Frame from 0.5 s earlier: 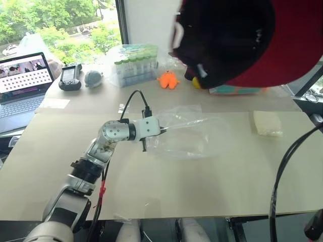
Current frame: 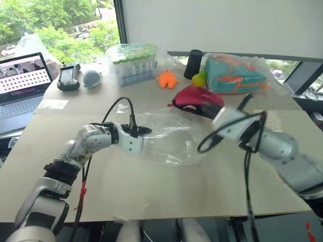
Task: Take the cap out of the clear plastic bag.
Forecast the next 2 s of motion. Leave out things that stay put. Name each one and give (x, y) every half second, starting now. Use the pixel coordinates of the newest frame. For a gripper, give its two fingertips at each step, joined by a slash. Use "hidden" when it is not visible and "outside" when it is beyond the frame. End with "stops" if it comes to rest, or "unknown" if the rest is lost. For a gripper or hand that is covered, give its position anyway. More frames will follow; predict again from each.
red baseball cap: (197, 101) (188, 129) (189, 132) stops
clear plastic bag: (174, 137) (165, 149) (162, 154) stops
left gripper: (152, 130)/(151, 132) (154, 137)/(153, 146) (153, 138)/(151, 160) (132, 131)/(138, 152) (83, 114)/(104, 115)
right gripper: (202, 104)/(200, 108) (180, 151)/(177, 160) (186, 142)/(182, 165) (213, 132)/(203, 149) (254, 117)/(232, 119)

